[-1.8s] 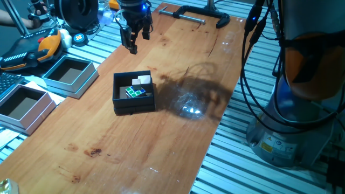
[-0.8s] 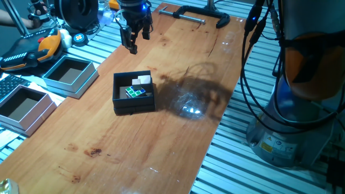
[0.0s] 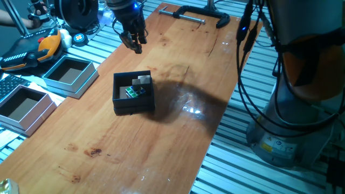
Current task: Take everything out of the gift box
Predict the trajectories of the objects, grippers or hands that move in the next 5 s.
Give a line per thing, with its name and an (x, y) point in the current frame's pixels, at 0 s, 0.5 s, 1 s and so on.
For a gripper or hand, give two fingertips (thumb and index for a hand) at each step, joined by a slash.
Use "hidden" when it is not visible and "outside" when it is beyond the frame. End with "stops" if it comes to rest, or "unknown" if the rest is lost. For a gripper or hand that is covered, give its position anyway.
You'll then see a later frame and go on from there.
human hand: (40, 11)/(45, 6) (40, 11)/(44, 6) (40, 11)/(44, 6) (39, 10)/(44, 6) (32, 8)/(38, 5) (22, 6)/(28, 3) (14, 6)/(20, 3) (17, 12)/(24, 8) (19, 14)/(27, 9) (16, 10)/(24, 5) (15, 8)/(22, 4)
gripper: (139, 52)/(143, 44) (142, 48)/(142, 48) (142, 48)/(142, 48) (142, 48)/(142, 48) (141, 48)/(141, 48) (141, 48)/(141, 48) (136, 56)/(139, 51) (129, 71)/(137, 60) (131, 79)/(139, 67) (130, 75)/(139, 62) (129, 74)/(139, 60)

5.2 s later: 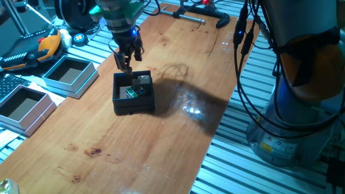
small wooden cube: (136, 84) (136, 84) (136, 84) (136, 84) (136, 75) (135, 65) (140, 61) (149, 61) (156, 62) stops
gripper: (129, 74)/(139, 60) (128, 85)/(138, 71) (130, 88)/(139, 76) (133, 90)/(139, 79) (135, 85)/(138, 80) (133, 68)/(136, 63) (135, 57)/(137, 51) (136, 56)/(139, 47) (136, 69)/(143, 58) (130, 82)/(140, 71) (127, 88)/(140, 78)

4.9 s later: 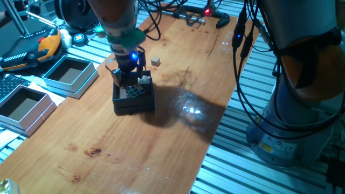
Rubik's cube: (136, 94) (136, 94) (136, 94) (136, 94) (136, 94) (136, 94) (136, 94) (137, 92) (137, 83) (136, 65) (138, 55)
gripper: (127, 87)/(139, 77) (127, 91)/(142, 81) (128, 91)/(143, 82) (129, 93)/(144, 84) (129, 93)/(144, 84) (129, 93)/(144, 84) (129, 95)/(144, 86) (131, 96)/(143, 88) (130, 86)/(142, 78) (130, 68)/(141, 60) (132, 54)/(142, 45)

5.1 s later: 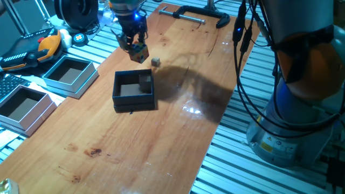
Rubik's cube: (139, 53) (145, 53) (143, 65) (142, 68) (142, 67) (142, 67) hidden hidden hidden hidden (142, 67)
gripper: (133, 54)/(143, 45) (140, 53)/(148, 45) (143, 55)/(152, 44) (136, 55)/(149, 44) (138, 67)/(146, 62) (137, 79)/(138, 78) (140, 80)/(140, 80) (140, 82)/(140, 82) (138, 87)/(138, 87) (136, 91)/(136, 91) (134, 85)/(139, 81)

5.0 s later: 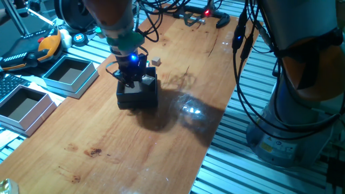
large wooden cube: (147, 82) (147, 82) (146, 82) (147, 82) (147, 82) (145, 78) (141, 70) (141, 56) (144, 52) (147, 55) (143, 57)
human hand: (16, 9)/(24, 4) (17, 8)/(26, 3) (19, 8)/(30, 4) (20, 9)/(31, 4) (22, 9)/(33, 5) outside outside outside outside outside outside
gripper: (134, 85)/(139, 81) (134, 84)/(147, 75) (136, 85)/(150, 73) (139, 88)/(152, 76) (141, 88)/(150, 79) (138, 87)/(147, 79) (135, 77)/(144, 68) (135, 57)/(143, 49) (140, 54)/(146, 46) (144, 57)/(150, 49) (142, 57)/(150, 46)

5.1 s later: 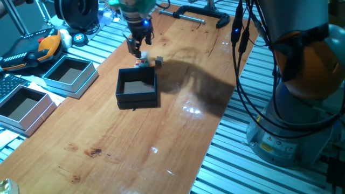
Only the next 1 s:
gripper: (140, 57)/(150, 45) (135, 57)/(144, 48) (137, 61)/(139, 59)

